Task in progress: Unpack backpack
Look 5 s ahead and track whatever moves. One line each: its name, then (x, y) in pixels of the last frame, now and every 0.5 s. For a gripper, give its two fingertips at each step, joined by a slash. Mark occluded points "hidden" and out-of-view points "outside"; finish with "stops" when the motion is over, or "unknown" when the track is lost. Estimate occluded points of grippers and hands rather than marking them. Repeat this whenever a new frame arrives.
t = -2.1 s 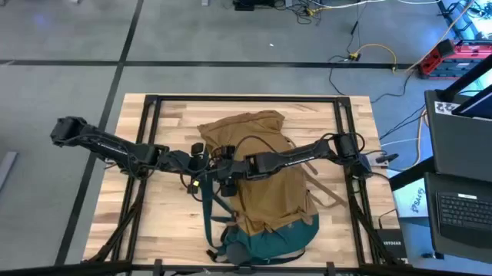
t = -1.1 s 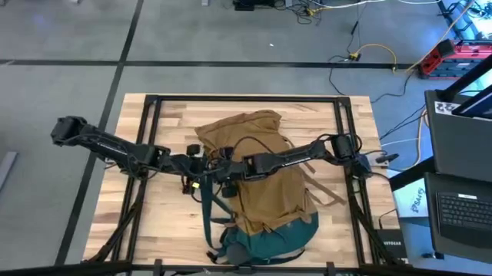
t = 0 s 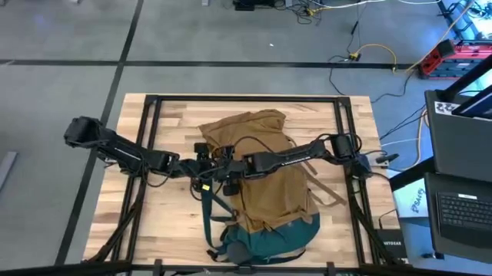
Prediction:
left gripper: (226, 160)/(226, 166) (227, 159)/(227, 163) (225, 157)/(225, 161) (226, 159)/(226, 162) (227, 159)/(227, 163) (227, 159)/(227, 163) (227, 159)/(227, 163) (227, 159)/(227, 162) (226, 160)/(226, 164) (224, 167)/(223, 175) (224, 169)/(223, 179)
right gripper: (216, 164)/(217, 173) (218, 163)/(219, 172) (220, 162)/(220, 171) (219, 162)/(220, 170) (219, 162)/(220, 170) (220, 161)/(221, 169) (220, 161)/(221, 167) (220, 162)/(222, 166) (223, 166)/(225, 169) stops

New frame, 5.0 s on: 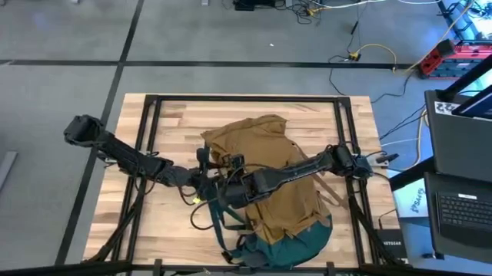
brown and teal backpack: (268, 192) (271, 192) (271, 192) (269, 189) (266, 187) (263, 184) (264, 185) (264, 185) (263, 184) (262, 182) (260, 180)
left gripper: (224, 169)/(223, 179) (232, 168)/(231, 175) (232, 169)/(231, 173) (230, 165)/(230, 169) (228, 161)/(228, 165) (226, 157)/(227, 160) (227, 160)/(228, 163) (227, 160)/(228, 163) (224, 162)/(225, 165) (222, 163)/(222, 166) (217, 164)/(218, 167)
right gripper: (226, 166)/(228, 169) (227, 166)/(229, 169) (227, 166)/(229, 169) (232, 174)/(234, 177) (237, 181)/(238, 185) (241, 189)/(243, 193) (247, 191)/(248, 195) (249, 199)/(250, 204) (256, 199)/(258, 204) (264, 196)/(266, 201) (269, 190)/(271, 195)

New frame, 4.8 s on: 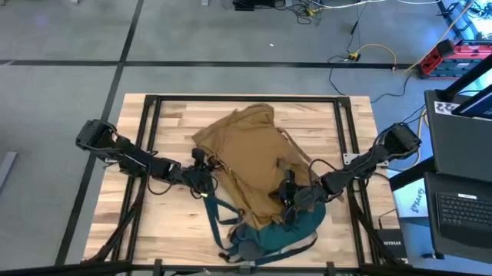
brown and teal backpack: (261, 182) (257, 176) (253, 171) (252, 167) (252, 165) (252, 163) (250, 158) stops
left gripper: (220, 164)/(221, 167) (214, 164)/(214, 167) (214, 162)/(215, 165) (216, 169)/(219, 175) (218, 167)/(219, 172) (219, 166)/(219, 170) (219, 171)/(219, 175) (220, 172)/(219, 177) (221, 164)/(219, 174) (219, 155)/(215, 170) (217, 147)/(212, 160)
right gripper: (269, 194)/(271, 199) (268, 184)/(270, 188) (265, 170)/(267, 174) (270, 153)/(271, 158) (268, 167)/(271, 171) (269, 176)/(272, 180) (273, 163)/(274, 166) (269, 154)/(270, 159) (260, 157)/(263, 167) (257, 155)/(262, 176) (259, 152)/(262, 180)

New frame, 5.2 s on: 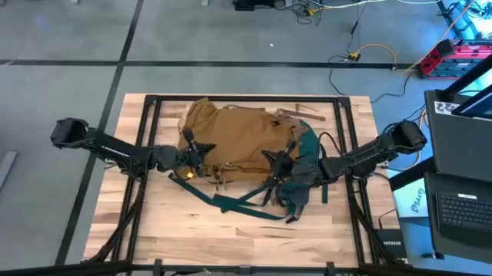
left gripper: (216, 145)/(211, 154) (217, 152)/(213, 159) (217, 155)/(214, 161) (217, 159)/(215, 163) (217, 162)/(215, 166) stops
right gripper: (261, 150)/(263, 180) (261, 150)/(263, 180) (258, 155)/(260, 184) (255, 161)/(257, 187) (240, 169)/(241, 187) (227, 176)/(229, 186) (223, 178)/(226, 188) (219, 179)/(223, 189) (218, 178)/(221, 186) (217, 177)/(221, 184) (217, 177)/(220, 182)

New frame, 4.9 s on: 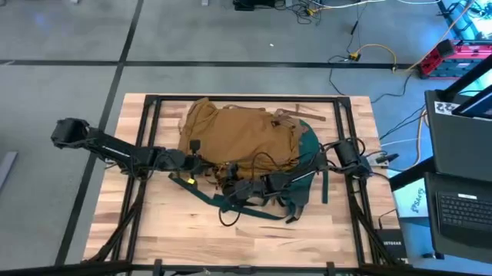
brown and teal backpack: (248, 155) (248, 155) (248, 155) (249, 154) (251, 153) (252, 152) (254, 150) (254, 150) (255, 154) (260, 162) (264, 163)
left gripper: (216, 164)/(214, 167) (216, 164)/(214, 167) (218, 171)/(216, 181) (226, 167)/(225, 178) (230, 165)/(229, 177) (231, 166)/(230, 178) (229, 168)/(228, 175) (227, 169)/(226, 173) (227, 173)/(225, 182) (226, 167)/(225, 177) (227, 166)/(227, 176)
right gripper: (217, 177)/(220, 182) (218, 177)/(221, 181) (219, 176)/(221, 180) (219, 175)/(221, 179) (219, 172)/(221, 176) (227, 168)/(230, 171) (233, 165)/(235, 168) (237, 167)/(240, 170) (245, 180)/(248, 183) (264, 195)/(266, 198) (273, 195)/(275, 198)

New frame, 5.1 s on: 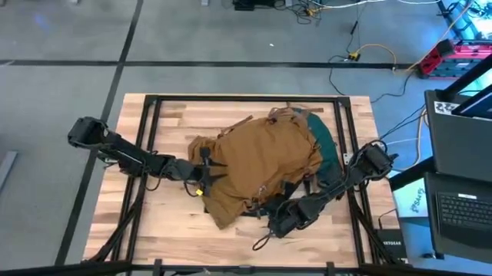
brown and teal backpack: (264, 163) (266, 163) (266, 163) (262, 162) (258, 160) (255, 159) (255, 159) (255, 159) (246, 159) (242, 158) (242, 158)
left gripper: (228, 166)/(228, 176) (228, 162)/(228, 171) (229, 168)/(227, 178) (230, 176)/(227, 186) (231, 184)/(227, 194) (231, 189)/(228, 198) (231, 188)/(228, 198) (231, 187)/(228, 197) (229, 188)/(225, 196) (228, 182)/(226, 192) (229, 182)/(227, 191)
right gripper: (274, 195)/(277, 198) (278, 194)/(280, 197) (279, 195)/(281, 198) (270, 190)/(273, 194) (259, 185)/(262, 189) (257, 181)/(261, 183) (267, 178)/(274, 176) (272, 178)/(280, 174) (258, 180)/(263, 183) (248, 178)/(253, 186) (244, 179)/(248, 194)

